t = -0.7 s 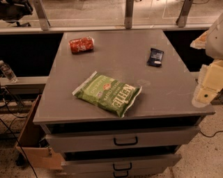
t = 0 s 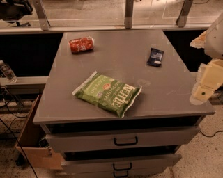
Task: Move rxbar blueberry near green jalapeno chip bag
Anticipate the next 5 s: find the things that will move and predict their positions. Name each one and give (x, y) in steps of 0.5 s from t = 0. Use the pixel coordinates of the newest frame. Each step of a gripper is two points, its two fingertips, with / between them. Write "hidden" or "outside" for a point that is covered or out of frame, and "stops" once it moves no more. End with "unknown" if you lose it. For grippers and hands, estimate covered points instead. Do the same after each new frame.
dark blue rxbar snack bar: (155, 57) (155, 57) (155, 57) (155, 57) (155, 57) (155, 57) (156, 57) (156, 55) (156, 55) (154, 50) (153, 47)
robot gripper: (195, 102)/(191, 45) (181, 87)/(181, 48) (167, 72)/(170, 52) (156, 62)/(162, 54) (151, 62)/(158, 54) (146, 61)/(154, 54) (146, 60)/(152, 54) (148, 58)/(152, 54) (149, 57)/(151, 54) (148, 52)/(149, 48) (150, 51)/(150, 43)

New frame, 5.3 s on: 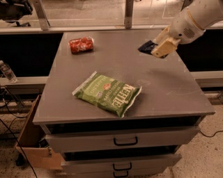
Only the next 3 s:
dark blue rxbar snack bar: (153, 49) (157, 63) (152, 74) (145, 83) (146, 88) (149, 91) (149, 92)
robot gripper: (153, 55)/(153, 43) (159, 68)/(155, 56) (156, 79)/(149, 67) (149, 88)/(141, 76) (149, 93)/(140, 80) (158, 96)/(145, 75) (176, 95)/(151, 55)

